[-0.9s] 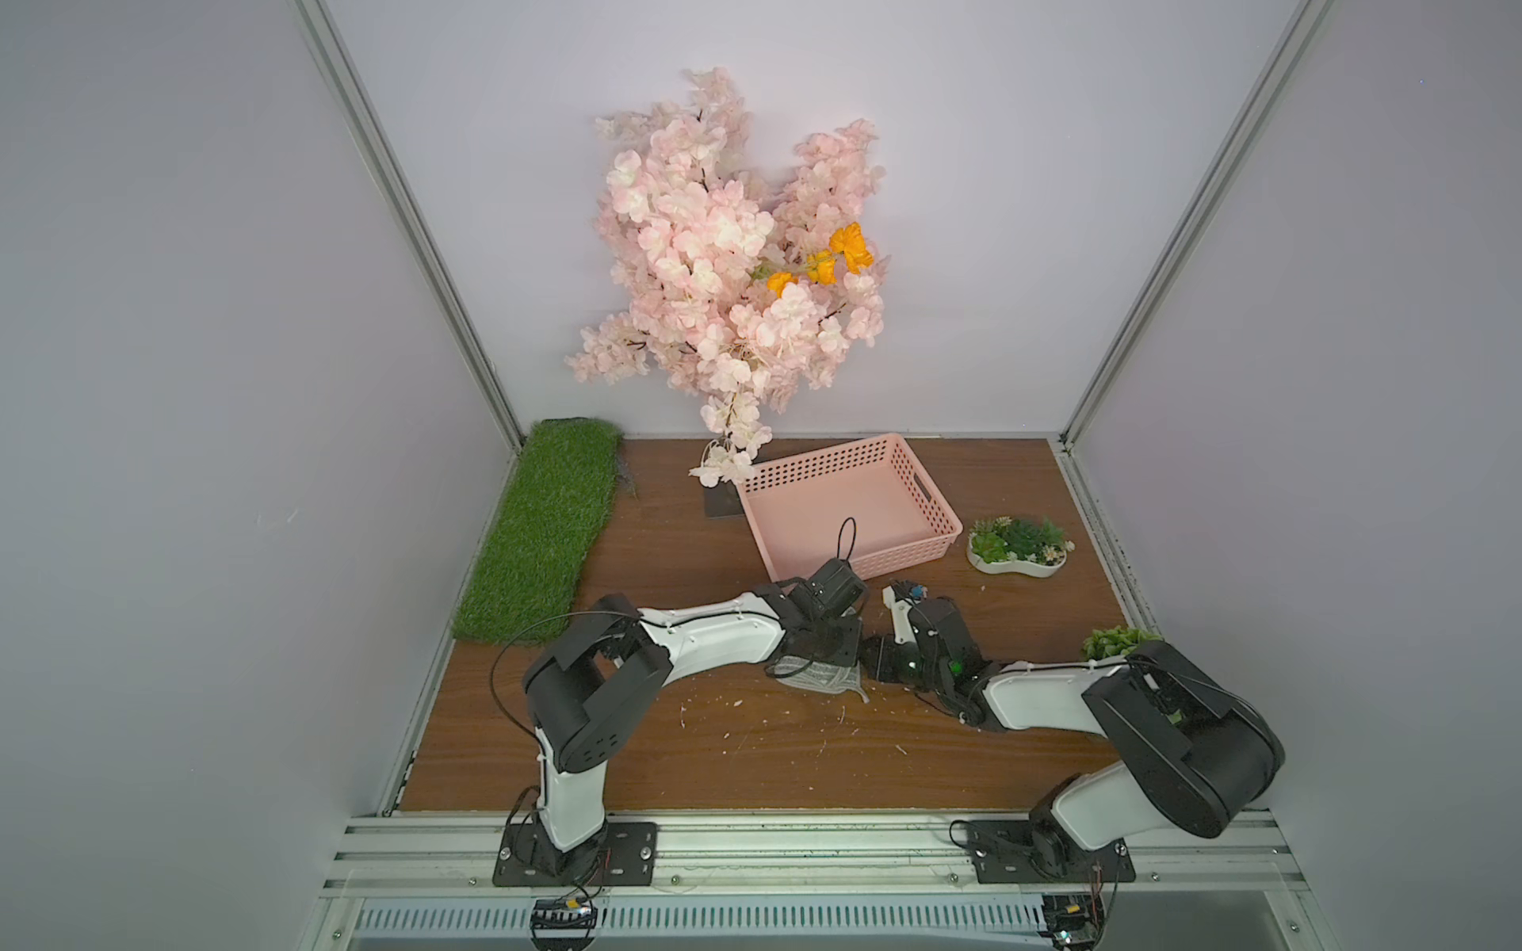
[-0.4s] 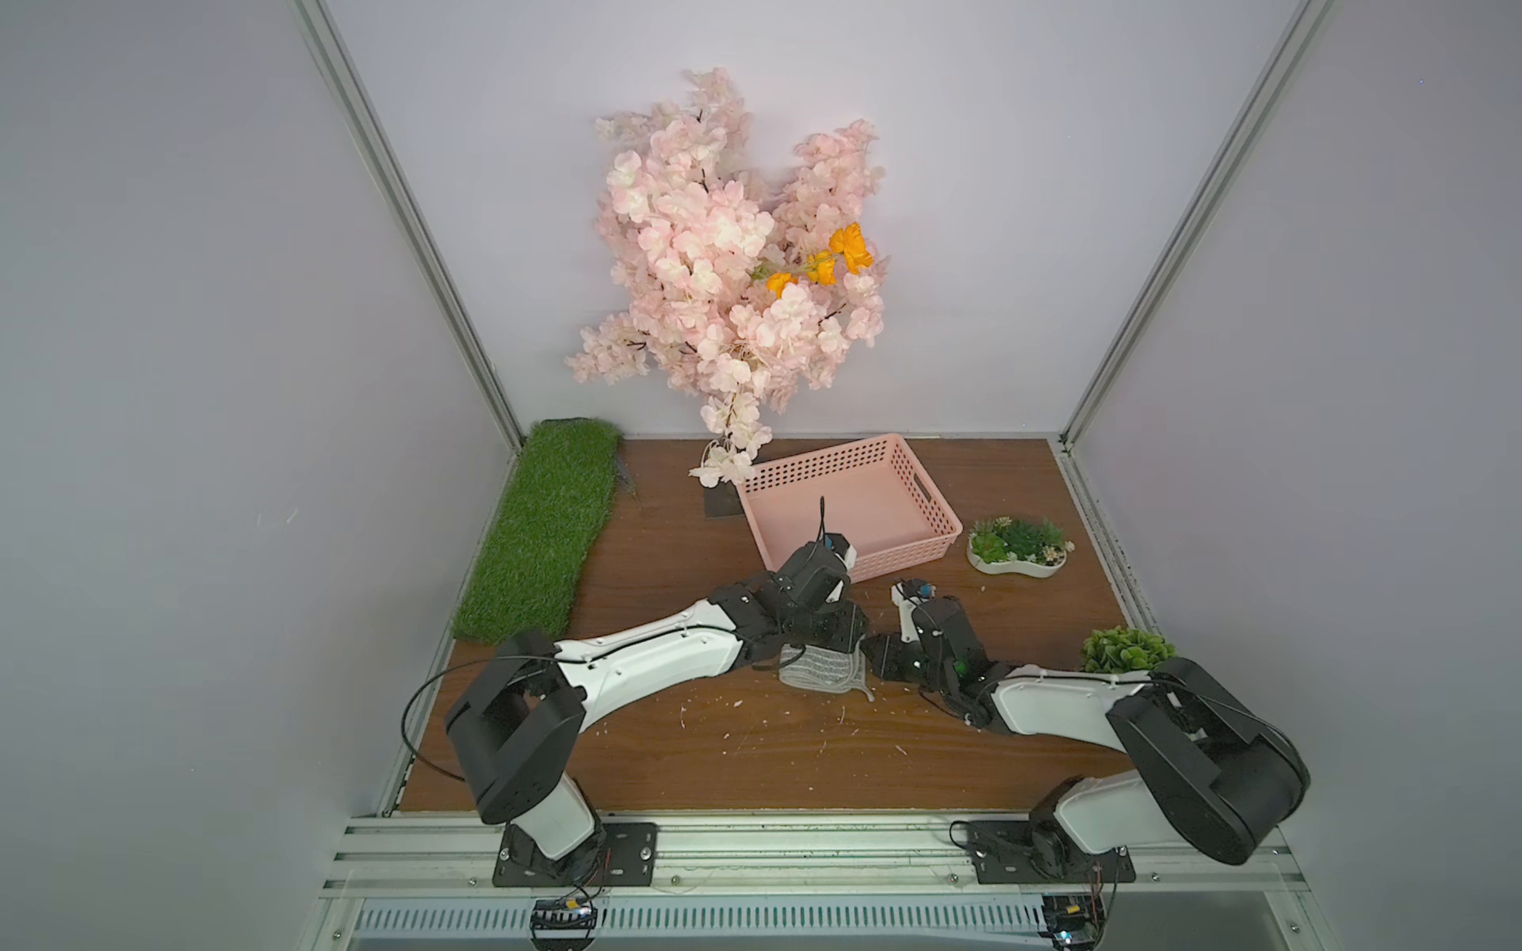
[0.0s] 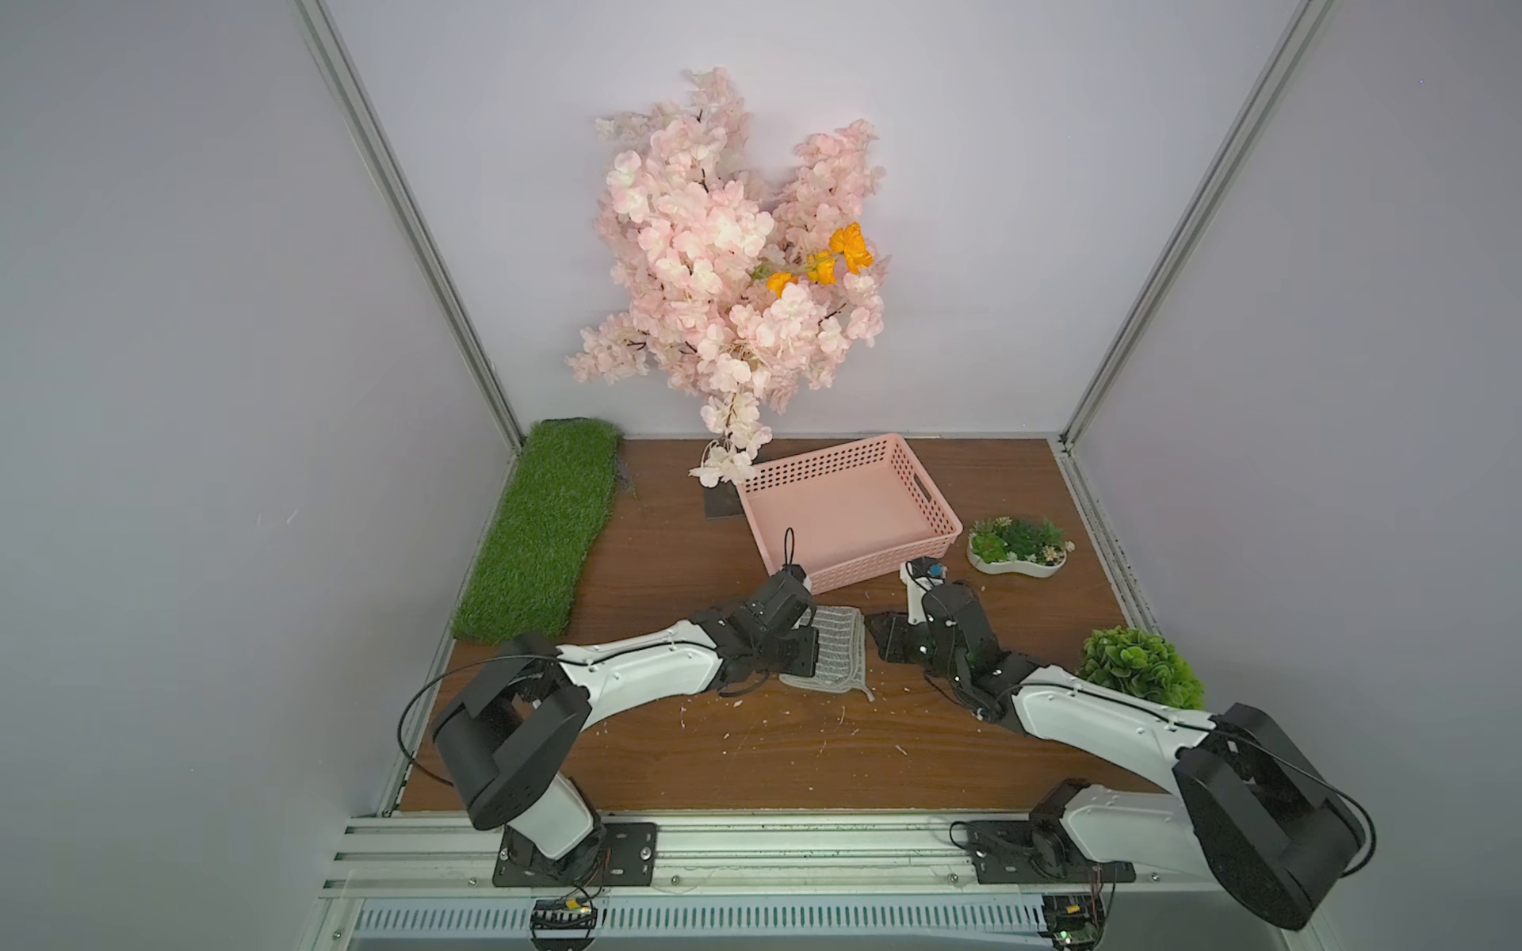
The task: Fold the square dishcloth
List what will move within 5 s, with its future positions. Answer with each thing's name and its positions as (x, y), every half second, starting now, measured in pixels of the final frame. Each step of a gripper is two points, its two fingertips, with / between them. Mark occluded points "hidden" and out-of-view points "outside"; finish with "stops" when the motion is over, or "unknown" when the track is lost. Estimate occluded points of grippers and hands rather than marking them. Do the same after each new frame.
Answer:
robot's left gripper: (811, 649)/(818, 650) (815, 650)/(820, 651) (822, 657)/(826, 657) (827, 649)/(835, 651) (807, 653)/(811, 654) (800, 665)/(803, 666) (806, 675)/(811, 676) (789, 643)/(824, 651) (670, 584)/(724, 573) (588, 565)/(646, 547) (557, 558)/(618, 545)
robot's right gripper: (866, 620)/(873, 621) (829, 624)/(836, 625) (845, 627)/(851, 628) (846, 624)/(854, 625) (835, 653)/(842, 654) (837, 674)/(844, 675) (850, 661)/(856, 662) (871, 639)/(883, 640) (929, 565)/(976, 579) (990, 531)/(1046, 555) (1006, 531)/(1064, 551)

